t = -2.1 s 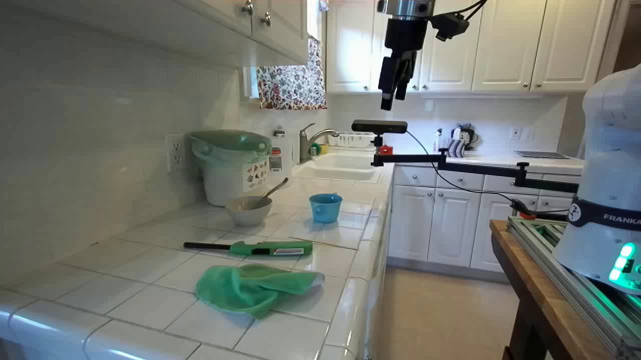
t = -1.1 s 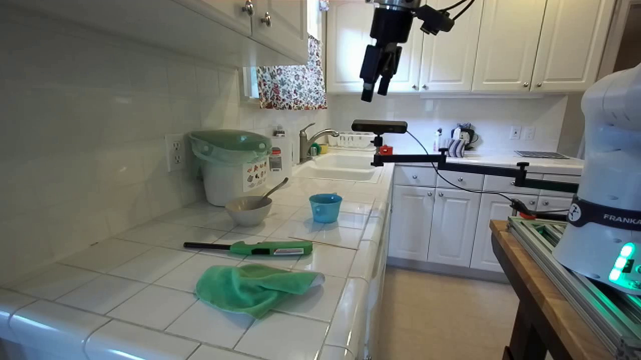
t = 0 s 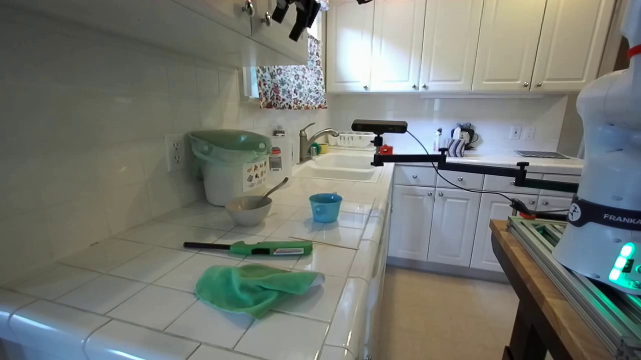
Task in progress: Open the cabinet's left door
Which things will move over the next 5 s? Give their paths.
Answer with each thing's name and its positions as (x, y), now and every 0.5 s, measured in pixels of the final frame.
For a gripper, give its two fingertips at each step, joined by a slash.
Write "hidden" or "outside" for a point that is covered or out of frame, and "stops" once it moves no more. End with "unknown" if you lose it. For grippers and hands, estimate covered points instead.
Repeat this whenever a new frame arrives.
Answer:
gripper: (292, 40)/(277, 23) (280, 33)/(264, 13) (272, 17)/outside (259, 26)/outside (251, 26)/outside (250, 21)/outside (250, 22)/(243, 12) (250, 22)/(243, 12) (255, 21)/(249, 12) (276, 18)/(272, 8) (299, 3)/outside

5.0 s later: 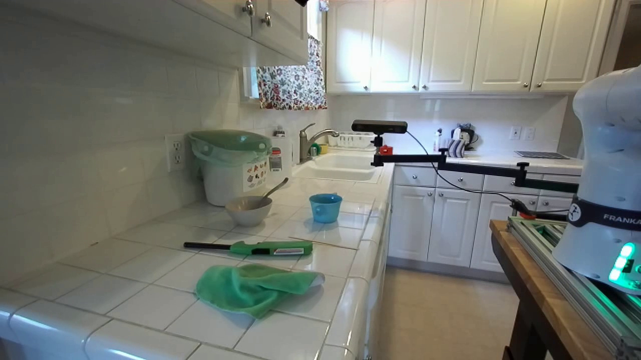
gripper: (299, 3)/outside (311, 11)/outside (331, 7)/outside (318, 5)/outside outside outside outside outside outside (276, 5)/outside (272, 7)/outside

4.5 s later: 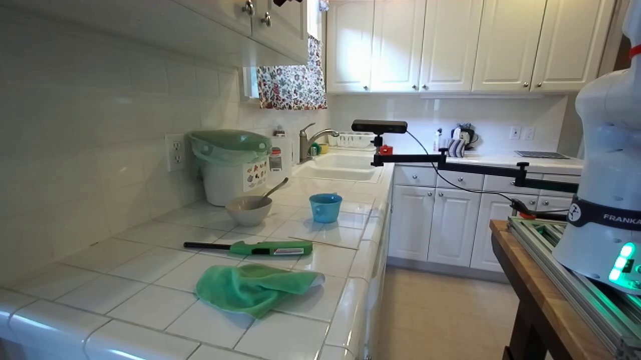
white cabinet door with metal knob: (226, 12) (226, 12) (226, 12) (226, 12) (226, 12) (226, 12) (226, 12) (226, 12) (228, 12) (241, 11) (272, 9)
gripper: (276, 4)/outside (272, 7)/outside (271, 9)/outside (267, 13)/outside (261, 14)/outside (257, 20)/outside (251, 20)/(244, 2) (251, 19)/(247, 9) (252, 19)/(248, 8) (265, 15)/(264, 4) (295, 5)/outside

